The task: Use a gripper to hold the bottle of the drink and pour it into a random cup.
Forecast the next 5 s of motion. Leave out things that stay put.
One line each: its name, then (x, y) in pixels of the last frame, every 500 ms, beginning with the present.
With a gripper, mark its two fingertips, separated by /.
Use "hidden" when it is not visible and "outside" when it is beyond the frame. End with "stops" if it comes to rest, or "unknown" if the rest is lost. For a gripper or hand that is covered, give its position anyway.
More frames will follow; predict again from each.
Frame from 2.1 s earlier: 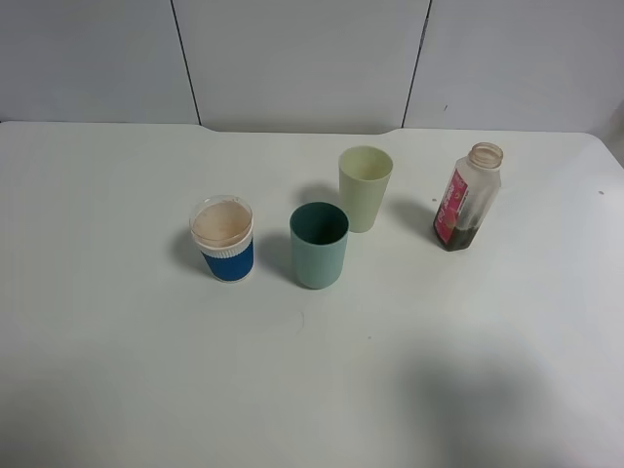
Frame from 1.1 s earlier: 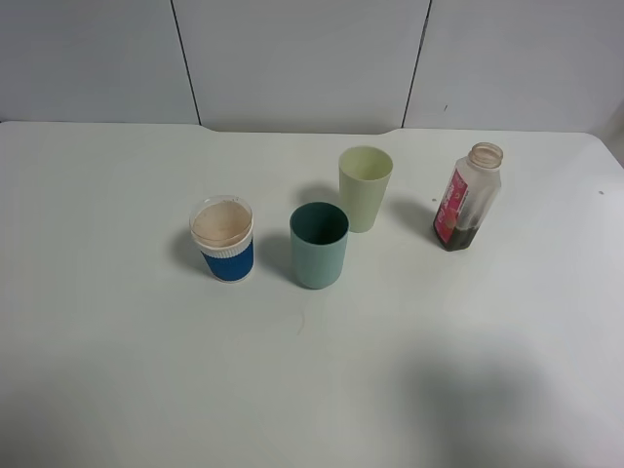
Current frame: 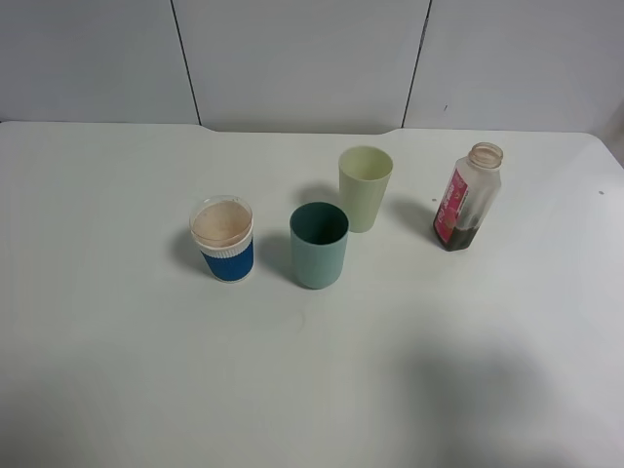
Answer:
black robot gripper: outside outside (569, 252)/(585, 229) (509, 237)/(522, 214) (465, 238)/(477, 216) (445, 240)/(468, 220) (431, 235)/(473, 212) (417, 229)/(477, 204) (417, 224)/(483, 200) (434, 216)/(478, 199) (442, 212)/(480, 199)

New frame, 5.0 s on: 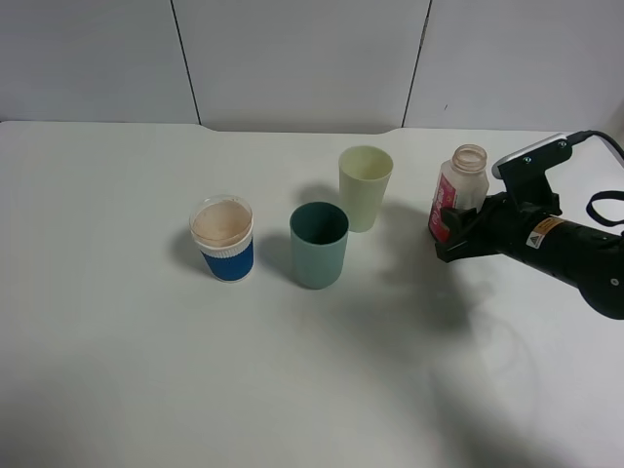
clear drink bottle with pink label: (457, 198) (470, 197) (465, 175) (465, 147) (465, 118) (456, 110) (442, 110) (430, 116) stops
black robot gripper: (442, 213)/(479, 199) (451, 211)/(489, 200) (444, 191)/(479, 176) (444, 166)/(479, 146) (444, 141)/(480, 115) (440, 138)/(471, 102) (427, 142)/(457, 98) (413, 148)/(443, 98) (414, 148)/(439, 93) (416, 149)/(436, 90) (424, 150)/(433, 88)

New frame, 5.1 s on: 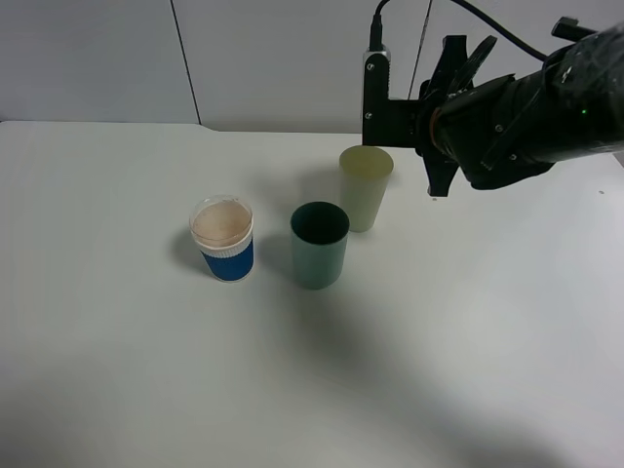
clear drink bottle with pink label: (430, 115) (432, 116) (435, 116) (437, 116) (437, 116) (440, 113) (442, 111) (442, 111) (442, 112) (439, 102) (438, 100)
black robot gripper: (425, 150)/(432, 88) (430, 150)/(429, 87) (435, 150)/(428, 87) (440, 149)/(428, 87) (440, 149)/(428, 86) (444, 146)/(431, 84) (446, 144)/(432, 83) (448, 144)/(431, 83) (449, 143)/(428, 85) (447, 133)/(425, 75) (449, 131)/(422, 75)

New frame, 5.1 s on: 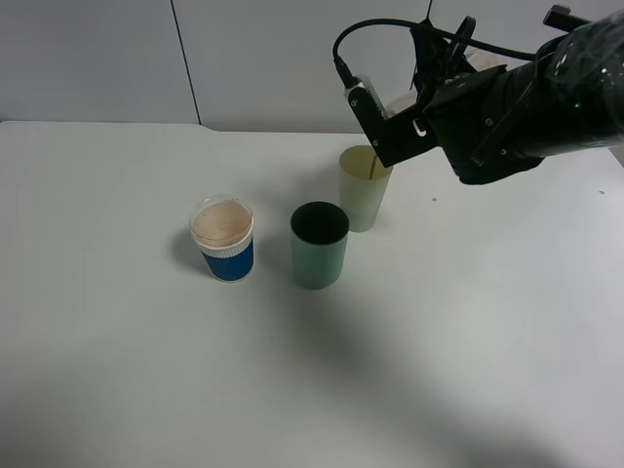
clear drink bottle with pink label: (438, 100) (438, 100) (438, 100) (439, 96) (456, 83) (467, 73) (466, 87) (448, 127) (430, 168) (428, 174) (426, 175)
black robot gripper: (449, 131)/(421, 75) (451, 129)/(418, 78) (451, 129)/(418, 78) (430, 129)/(442, 70) (432, 113)/(467, 70) (441, 96)/(480, 68) (445, 109)/(482, 88) (429, 147)/(465, 130) (414, 184)/(448, 172) (412, 189)/(446, 177) (411, 191)/(446, 179)

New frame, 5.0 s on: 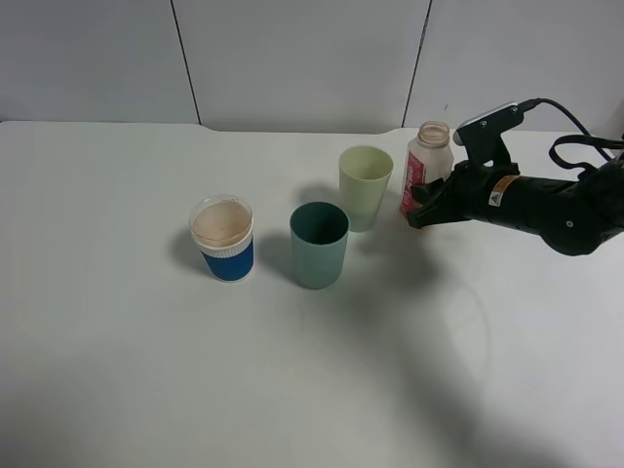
black robot gripper: (411, 191)/(446, 179) (407, 193)/(449, 179) (413, 178)/(460, 162) (450, 142)/(486, 129) (571, 78)/(588, 64) outside outside outside outside outside outside

